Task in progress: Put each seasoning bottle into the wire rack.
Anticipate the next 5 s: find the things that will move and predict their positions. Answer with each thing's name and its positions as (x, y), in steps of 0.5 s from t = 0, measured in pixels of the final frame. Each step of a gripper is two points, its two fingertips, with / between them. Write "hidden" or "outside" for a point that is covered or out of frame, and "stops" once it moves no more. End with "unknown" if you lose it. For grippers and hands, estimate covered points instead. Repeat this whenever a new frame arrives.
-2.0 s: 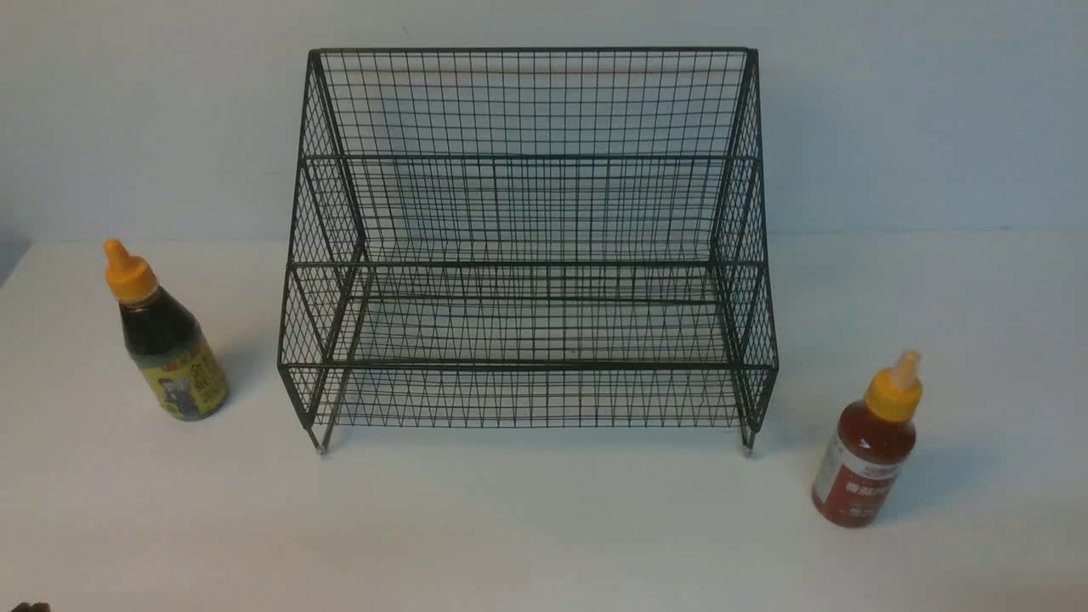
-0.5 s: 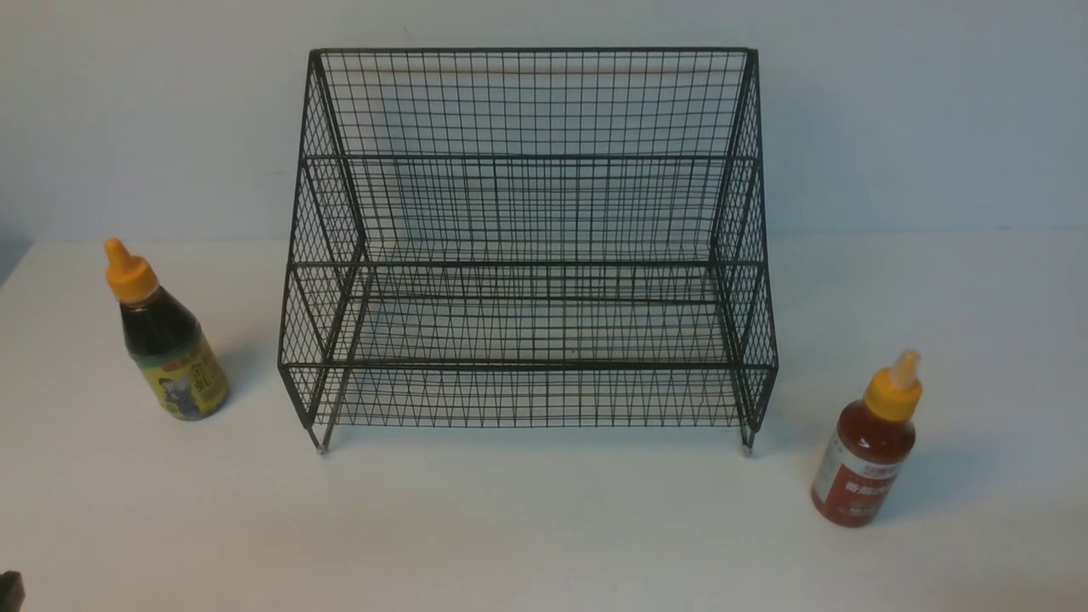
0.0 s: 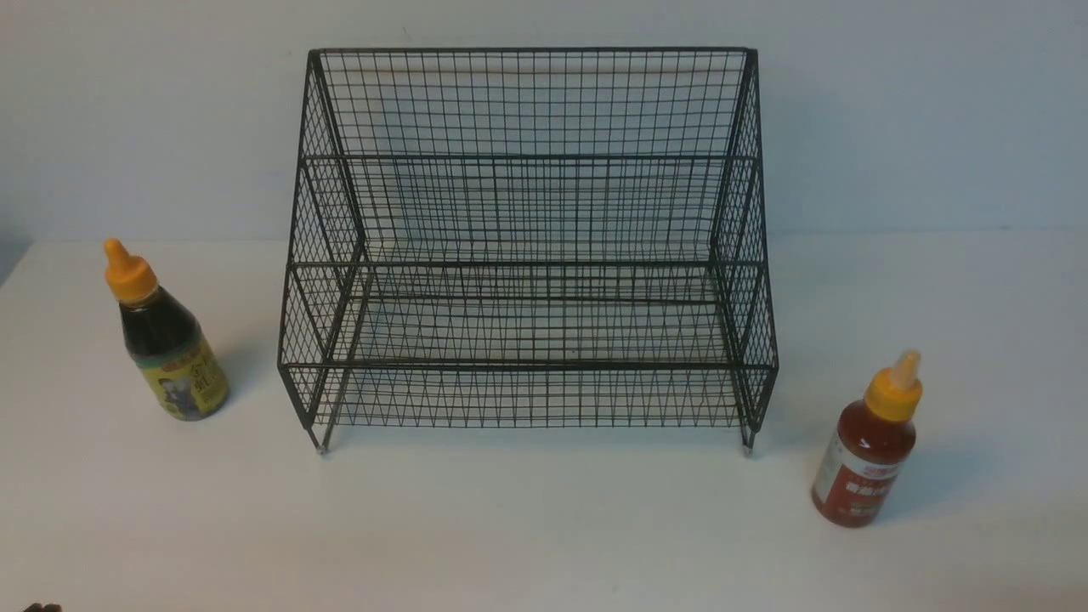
dark sauce bottle with orange cap: (168, 340) (168, 340) (168, 340) (168, 340) (168, 340) (168, 340) (168, 340) (156, 341) (173, 309) (214, 253) (334, 253)
robot's left gripper: outside (27, 561)/(27, 561) outside (27, 263)/(27, 263) outside (99, 234)/(117, 233) (43, 246)/(131, 239) (80, 253)/(137, 246) (55, 188)/(100, 189) (166, 125)/(210, 130) (278, 143)/(315, 147)

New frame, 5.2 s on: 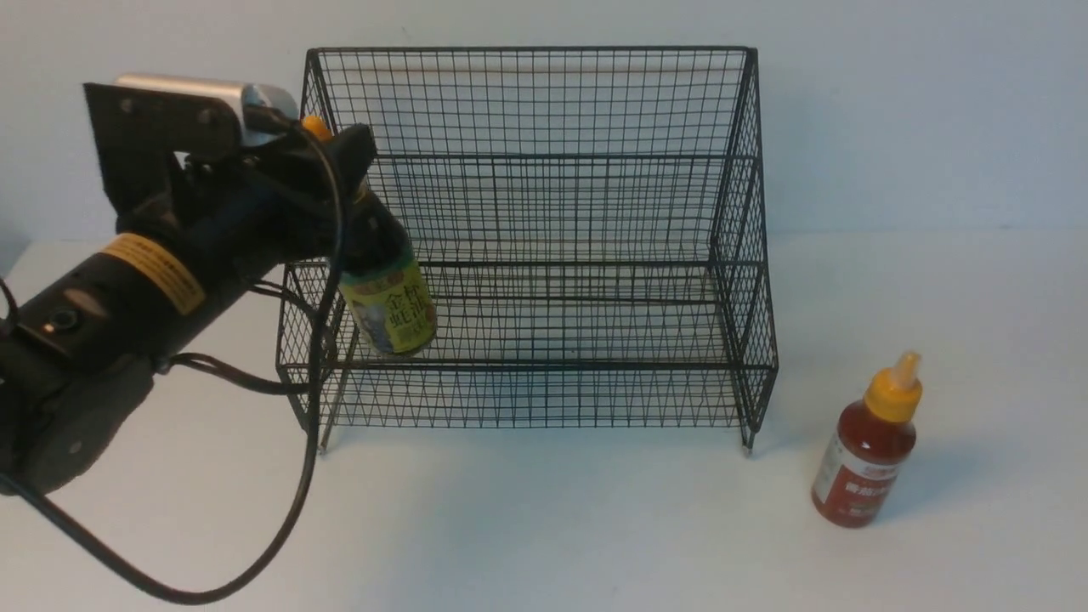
dark sauce bottle with orange cap: (374, 253) (418, 307) (431, 328) stops
robot's left gripper: (338, 137)/(374, 141) (417, 222)/(449, 233) (408, 225)/(466, 249) (215, 166)/(249, 170) outside outside stops
robot's right gripper: outside outside outside (1029, 244)/(1029, 244) (1032, 292)/(1032, 292) (957, 366)/(958, 365) (886, 369)/(887, 369) (921, 534)/(921, 534) (1062, 317)/(1063, 317) (909, 333)/(945, 324) (862, 364)/(942, 346)

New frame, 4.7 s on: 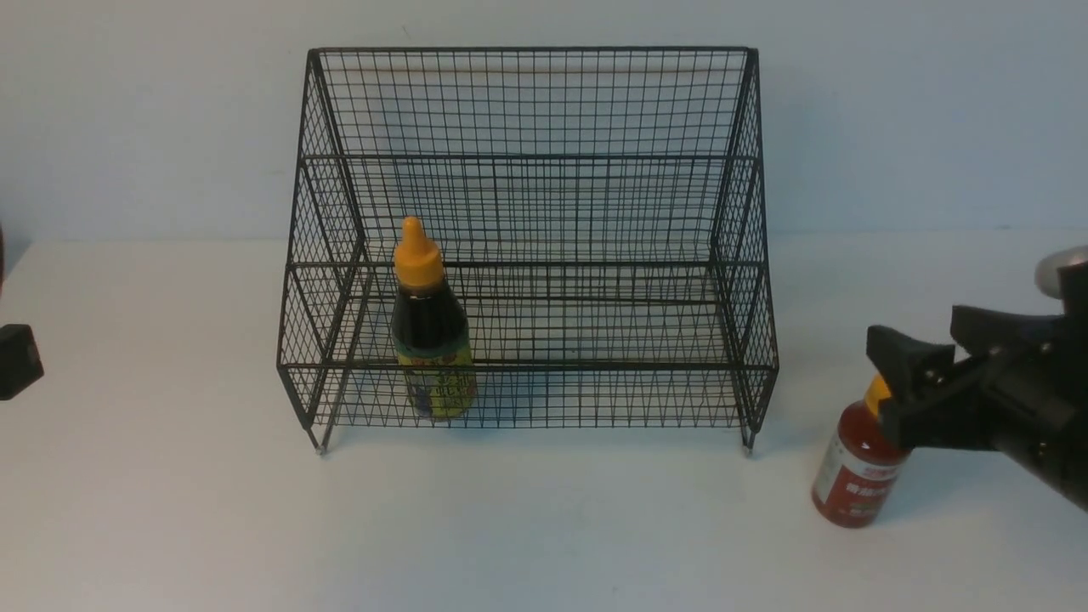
red sauce bottle with yellow cap: (867, 449) (874, 447) (894, 400) (818, 228) (740, 272) (663, 316) (658, 327) stops
robot's left gripper: outside outside outside outside outside outside outside outside outside outside (54, 226)/(54, 226)
robot's right gripper: (879, 344)/(952, 326) (867, 385)/(919, 374) (898, 326)/(942, 318) (815, 137)/(859, 125) (647, 200)/(684, 184) (636, 246)/(670, 232) (621, 259)/(675, 243) (737, 105)/(786, 89) outside outside outside

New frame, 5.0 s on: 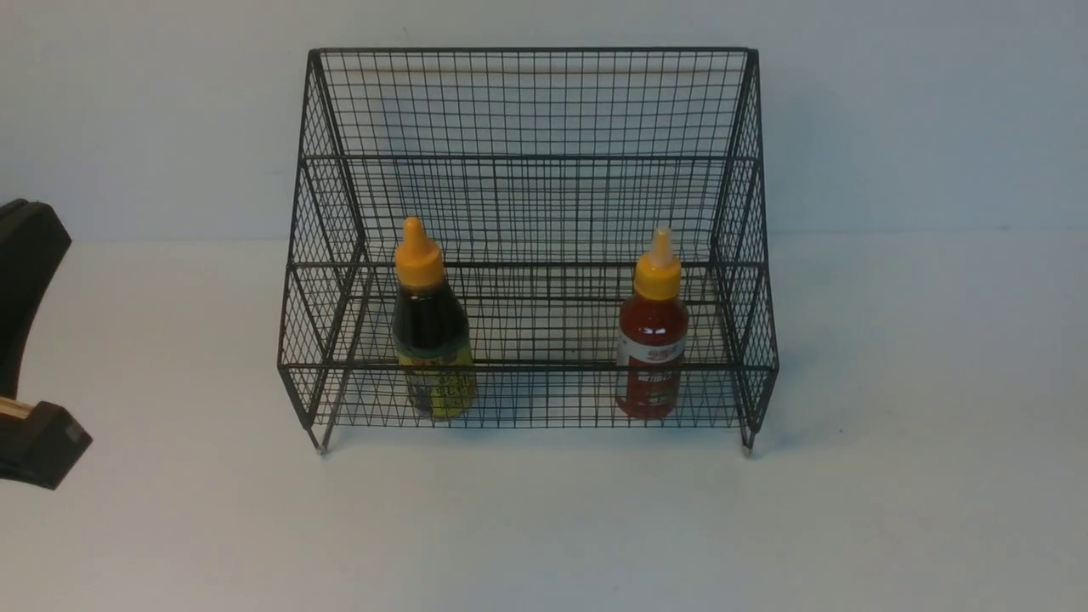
robot's left gripper: (54, 226)/(54, 226) (52, 223)/(52, 223) (17, 450)/(17, 450) outside stops

